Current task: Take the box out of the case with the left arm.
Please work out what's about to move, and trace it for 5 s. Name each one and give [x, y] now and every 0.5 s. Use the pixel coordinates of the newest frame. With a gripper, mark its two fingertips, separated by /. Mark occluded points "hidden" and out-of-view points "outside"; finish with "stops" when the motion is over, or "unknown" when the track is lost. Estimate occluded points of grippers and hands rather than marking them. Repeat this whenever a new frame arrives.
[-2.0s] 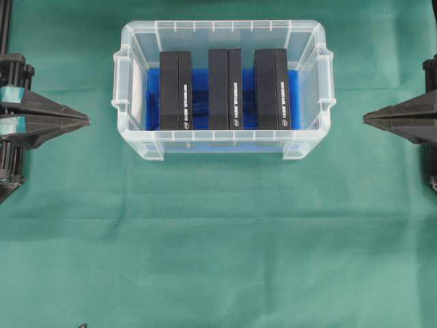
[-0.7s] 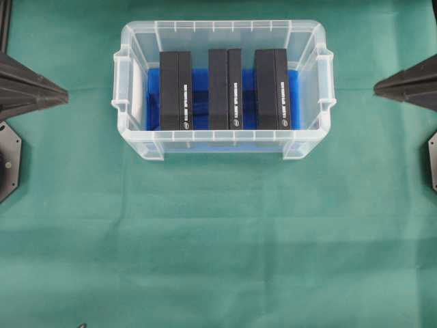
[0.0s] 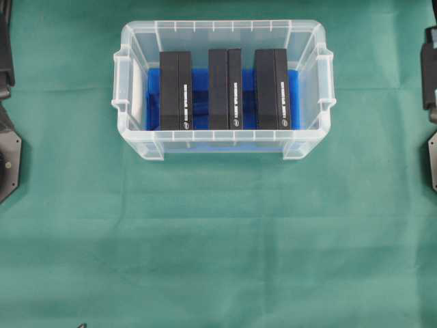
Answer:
robot's left gripper: [7, 120]/[8, 121] [3, 121]/[3, 122] outside [4, 95]/[5, 95] outside outside/[19, 72] outside/[31, 73] outside/[33, 73] [1, 64]/[55, 68] [68, 55]/[121, 60] [145, 45]/[199, 51]
robot's right gripper: outside outside outside outside outside outside outside outside outside [435, 101]/[436, 99] [434, 101]/[434, 99]

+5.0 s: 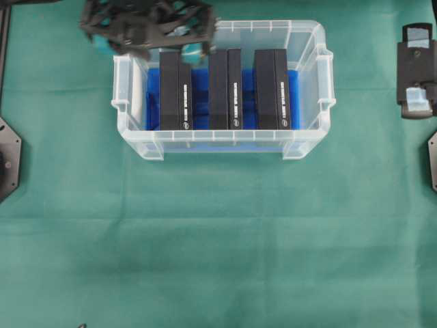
robot's left gripper: [146, 45]/[200, 51] [202, 50]/[256, 56] [205, 51]/[260, 57] [204, 53]/[259, 59] [203, 54]/[258, 59] [200, 60]/[254, 64] [202, 75]/[251, 79] [204, 84]/[251, 86] [206, 88]/[252, 90] [203, 89]/[248, 91] [210, 90]/[241, 91]

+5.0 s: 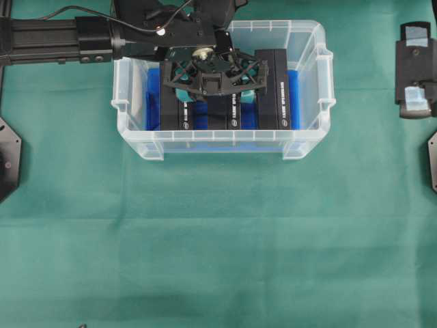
black RealSense box: [224, 94] [222, 94] [222, 84] [221, 73] [218, 60] [217, 55] [217, 55] [217, 55] [217, 55] [220, 71] [225, 126]
robot's left gripper: [208, 90]/[243, 91] [210, 90]/[238, 91] [199, 82]/[229, 84] [207, 56]/[241, 56] [199, 33]/[236, 31] [199, 33]/[236, 31] [199, 32]/[236, 30] [199, 32]/[236, 30] [199, 32]/[236, 31] [200, 39]/[237, 37] [209, 112]/[247, 110]

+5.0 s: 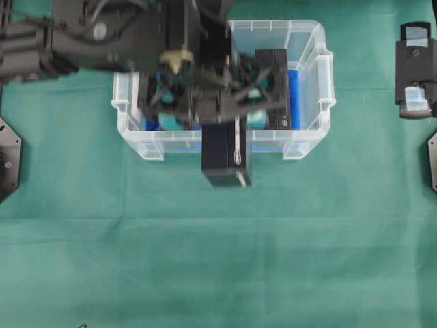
black RealSense box: [225, 126] [220, 202] [213, 213] [209, 213] [208, 217] [207, 215] [211, 217] stops
robot's left gripper: [209, 112]/[247, 111] [201, 187]/[241, 185] [196, 208]/[236, 207] [191, 208]/[229, 207] [192, 215]/[225, 214] [196, 211]/[225, 211] [193, 211]/[231, 212] [190, 213]/[237, 214] [196, 211]/[246, 213] [190, 199]/[246, 199] [167, 193]/[222, 194]

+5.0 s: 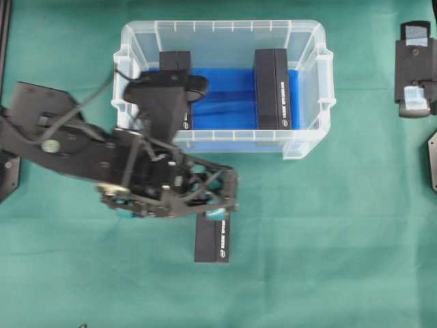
robot's left gripper: [165, 193]/[220, 194] [96, 188]/[149, 190] [27, 177]/[78, 179] [18, 173]/[68, 176] [23, 127]/[71, 128] [6, 76]/[56, 77] [5, 74]/[55, 74] [6, 74]/[56, 74] [34, 71]/[85, 72] [114, 58]/[167, 62] [140, 56]/[194, 61]

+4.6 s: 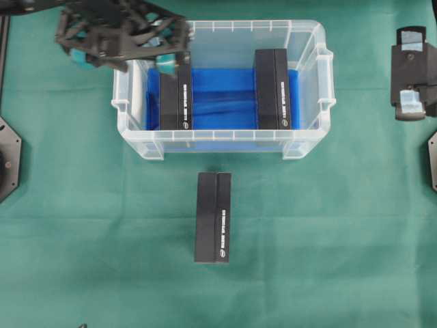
black RealSense box: [176, 95] [176, 95] [176, 95] [176, 95] [176, 95] [177, 95] [178, 95] [179, 95] [178, 95] [176, 95] [165, 95]
robot's left gripper: [124, 57]/[177, 62] [140, 56]/[194, 61] [141, 57]/[195, 63] [142, 57]/[195, 62] [142, 59]/[195, 64] [147, 73]/[195, 78] [158, 82]/[202, 87] [160, 84]/[204, 89] [166, 87]/[194, 90] [166, 87]/[194, 89] [151, 83]/[181, 86]

